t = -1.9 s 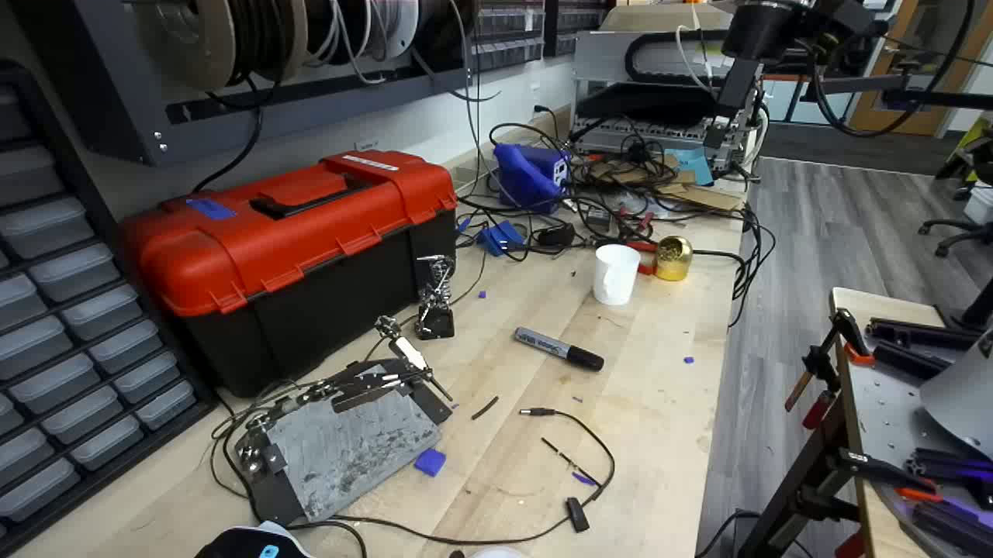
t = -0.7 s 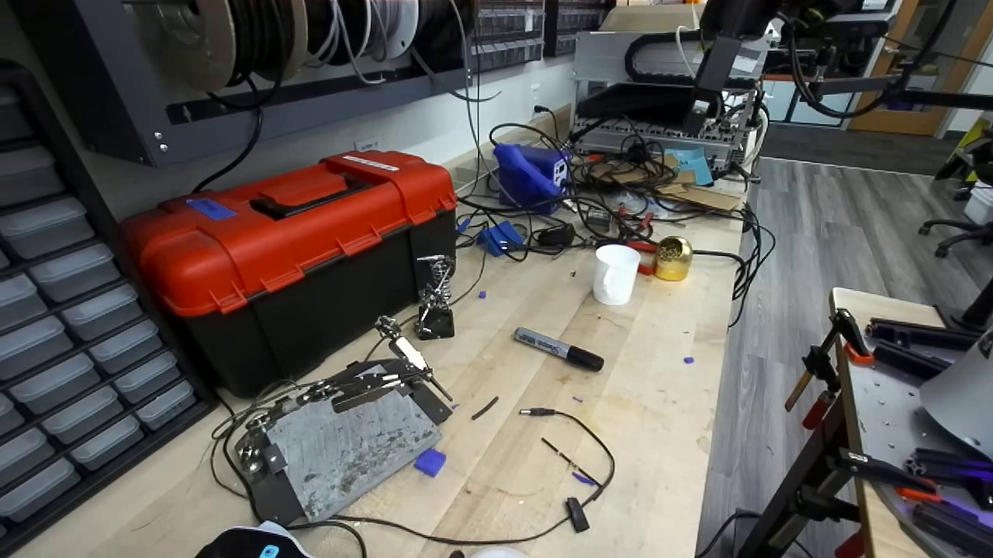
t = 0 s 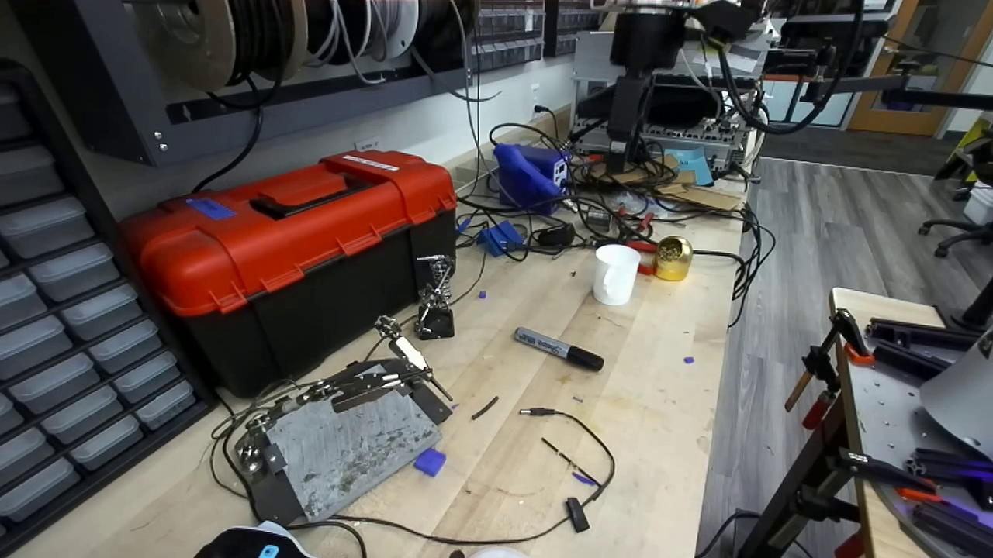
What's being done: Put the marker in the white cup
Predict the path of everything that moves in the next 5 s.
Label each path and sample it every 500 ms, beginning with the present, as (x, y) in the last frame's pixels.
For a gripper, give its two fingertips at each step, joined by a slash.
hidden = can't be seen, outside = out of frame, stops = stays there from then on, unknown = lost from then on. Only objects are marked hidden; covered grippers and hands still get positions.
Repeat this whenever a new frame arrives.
gripper: (625, 158)/(615, 170) (607, 197)/(591, 215) (605, 200)/(588, 218) (588, 212)/(573, 233) (567, 243)/(550, 268) (550, 269)/(530, 294) (550, 298)/(526, 326) (557, 316)/(532, 345) (562, 326)/(537, 355) (560, 335)/(539, 360) (554, 346)/(547, 354)

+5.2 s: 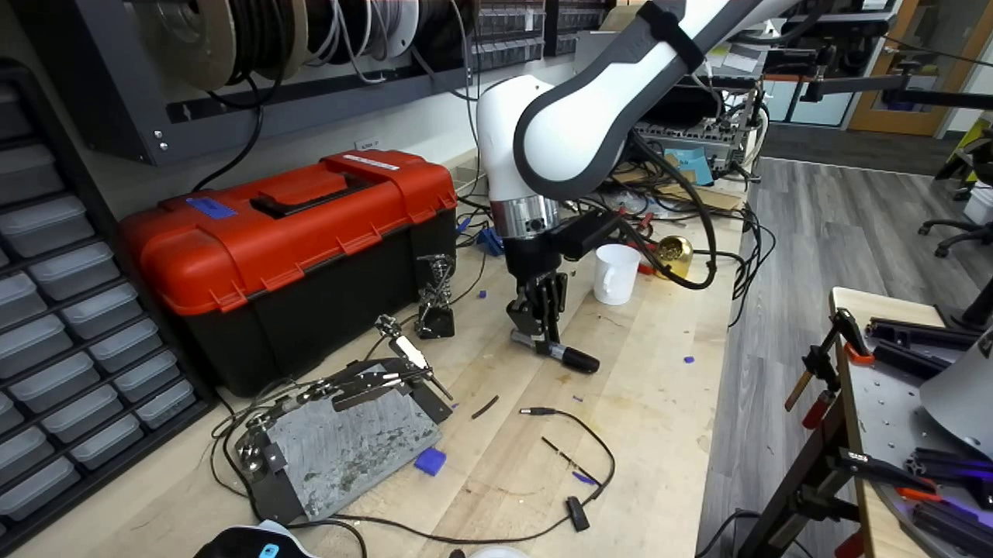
gray marker with black cap: (555, 352) (544, 327) (557, 281) (577, 238) (600, 211) (618, 200) (626, 202) (635, 196) (642, 184) (630, 185) (616, 188)
gripper: (551, 346)/(547, 350) (540, 325)/(535, 329) (552, 275)/(547, 279) (576, 233)/(572, 235) (599, 207)/(593, 208) (613, 195)/(607, 195) (622, 199)/(615, 199) (636, 196)/(628, 195) (643, 180)/(635, 180) (662, 177)/(653, 178) (642, 173)/(633, 174)

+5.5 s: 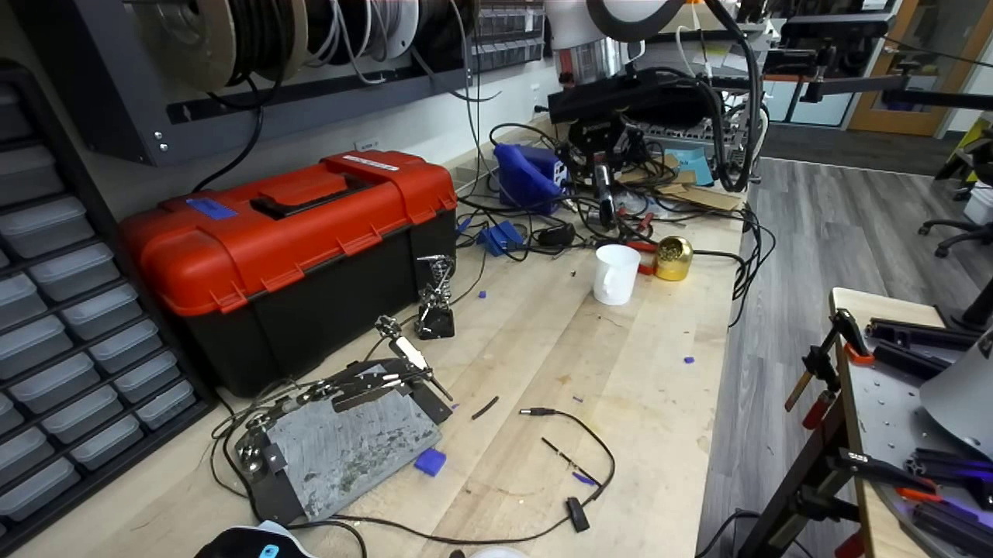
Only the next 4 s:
gray marker with black cap: (604, 191) (610, 196) (617, 201) (624, 205) (632, 207) (625, 205) (614, 209) (610, 229) (616, 251)
gripper: (609, 192)/(600, 194) (614, 195)/(606, 197) (625, 197)/(617, 199) (632, 202)/(624, 204) (638, 202)/(630, 204) (631, 195)/(623, 198) (616, 202)/(608, 204) (612, 219)/(603, 222) (637, 217)/(601, 231)

